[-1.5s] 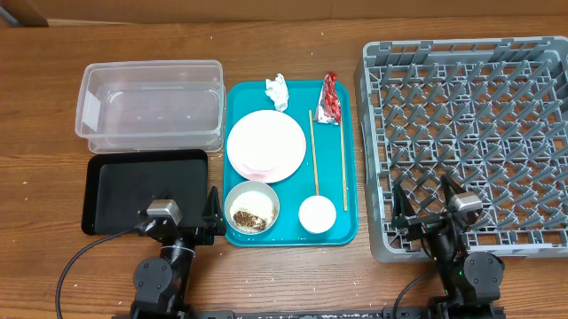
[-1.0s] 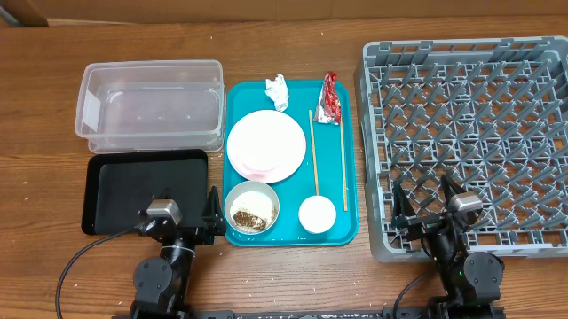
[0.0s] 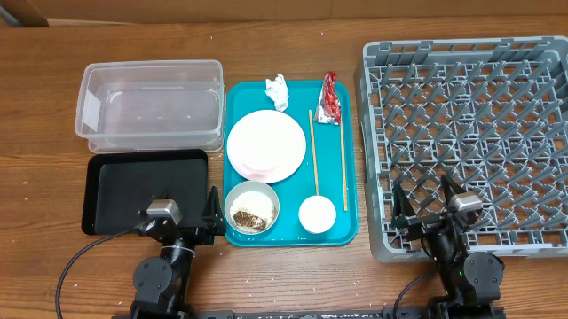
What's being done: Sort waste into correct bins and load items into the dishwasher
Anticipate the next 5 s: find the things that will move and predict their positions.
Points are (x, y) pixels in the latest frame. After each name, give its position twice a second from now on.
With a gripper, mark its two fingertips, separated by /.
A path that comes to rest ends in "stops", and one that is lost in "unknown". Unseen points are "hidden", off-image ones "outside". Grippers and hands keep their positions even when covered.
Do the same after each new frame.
white cup: (317, 214) (317, 214) (317, 214) (317, 214) (317, 214) (314, 214) (304, 204) (308, 162) (308, 151) (385, 161) (409, 193)
robot's left gripper: (170, 189)/(213, 188) (170, 189)/(213, 188) (172, 188)/(214, 187) (188, 180)/(226, 185) (294, 174)/(327, 176) (289, 208)/(313, 216) (289, 193)/(289, 193) (306, 156)/(306, 156) (308, 158)/(309, 155) (291, 168)/(310, 162) (284, 153)/(313, 155)
robot's right gripper: (397, 184)/(440, 176) (381, 195)/(416, 178) (402, 180)/(441, 170) (384, 141)/(419, 151) (383, 140)/(417, 154) (383, 140)/(417, 154) (383, 142)/(417, 156) (325, 152)/(346, 138) (301, 167)/(313, 153) (393, 165)/(417, 172) (403, 192)/(430, 206)

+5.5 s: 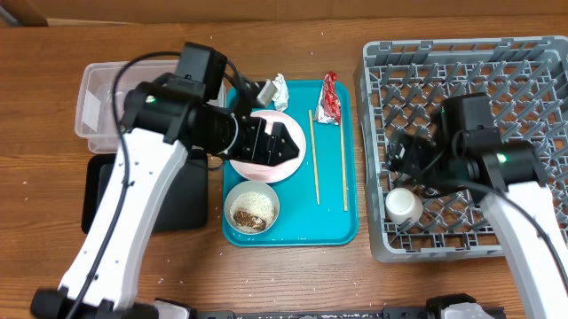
grey bowl: (251, 207) (251, 207) (251, 207) (251, 207) (251, 207) (245, 204) (208, 183) (186, 166) (176, 156) (175, 156) (172, 152)
brown food piece: (249, 220) (249, 220) (249, 220) (249, 220) (249, 220) (243, 217) hidden hidden (157, 200) (154, 205) (154, 205)
white rice: (252, 208) (252, 208) (252, 208) (252, 208) (252, 208) (245, 206) (205, 190) (175, 190) (163, 195) stops
robot's left gripper: (262, 149)/(296, 152) (201, 147)/(245, 143) (197, 147)/(242, 142) (243, 192)/(280, 195) (270, 209)/(289, 212) (271, 218)/(271, 218) (221, 171)/(221, 171) (182, 158)/(182, 158) (170, 150)/(170, 150) (172, 152)/(172, 152) (158, 151)/(158, 151)
robot's right gripper: (383, 154)/(417, 170) (329, 148)/(361, 148) (317, 152)/(347, 153) (350, 136)/(388, 143) (372, 133)/(412, 147) (372, 135)/(413, 149) (373, 135)/(414, 150) (373, 139)/(415, 153) stops

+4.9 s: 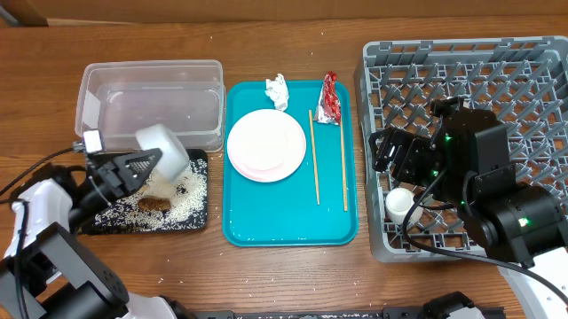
grey bowl: (163, 152) (205, 155) (248, 171) (258, 197) (249, 199) stops
crumpled white napkin: (277, 92) (277, 92) (277, 92) (277, 92) hidden (277, 92) (276, 90) (253, 94) (225, 100) (196, 105) (196, 105)
robot's left gripper: (160, 151)/(160, 151) (185, 155)/(185, 155) (270, 175)/(270, 175) (277, 196)/(291, 197) (280, 115)/(311, 118) (261, 75)/(292, 77) (284, 95)/(284, 95) (208, 82)/(210, 81) (221, 54)/(257, 45) (321, 75)/(352, 85) (329, 99)/(329, 99)

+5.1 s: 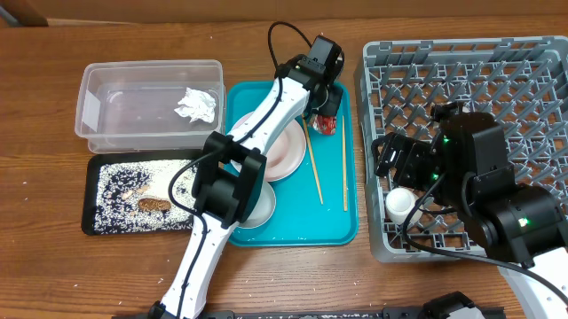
red foil wrapper: (326, 113) (254, 73) (216, 99) (186, 121) hidden hidden hidden (185, 125) stops
robot's left gripper: (326, 105)/(326, 105) (252, 58)/(252, 58) (156, 97)/(182, 87) (121, 100)/(174, 80) (165, 120)/(228, 120) (183, 126)/(245, 133) (169, 72)/(236, 96) (133, 140)/(196, 151) (142, 178)/(198, 184) (168, 183)/(216, 191) (169, 184)/(217, 192)

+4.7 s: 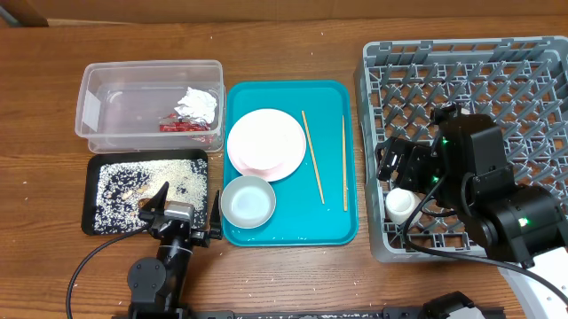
grey bowl: (248, 201) (248, 201) (248, 201) (248, 201) (251, 202) (279, 186) (405, 103) (474, 101) (463, 104) (449, 111) (432, 130)
robot's right gripper: (378, 150)/(424, 164) (378, 150)/(424, 164) (341, 150)/(379, 155) (272, 185)/(302, 186) (272, 200)/(289, 203) (288, 205)/(288, 205) (424, 124)/(425, 124) (506, 126)/(506, 126) (477, 126)/(477, 126) (459, 129)/(460, 129) (433, 152)/(455, 160)

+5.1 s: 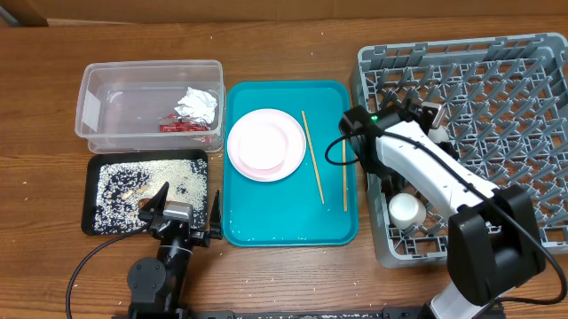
grey bowl: (429, 135) (414, 142) (414, 142) (414, 142) (414, 142) (414, 146) (414, 147) (414, 143) stops
wooden chopstick: (312, 157) (312, 157) (312, 157) (314, 157) (312, 157) (352, 99) (376, 115) (384, 129) stops
robot's right gripper: (429, 150)/(457, 160) (333, 129)/(366, 131) (315, 170)/(329, 169) (317, 177)/(328, 173) (323, 176)/(323, 176) (345, 132)/(345, 132) (380, 132)/(390, 131) (320, 152)/(337, 147) (329, 161)/(344, 158) (334, 161)/(348, 159) (333, 164)/(344, 162)

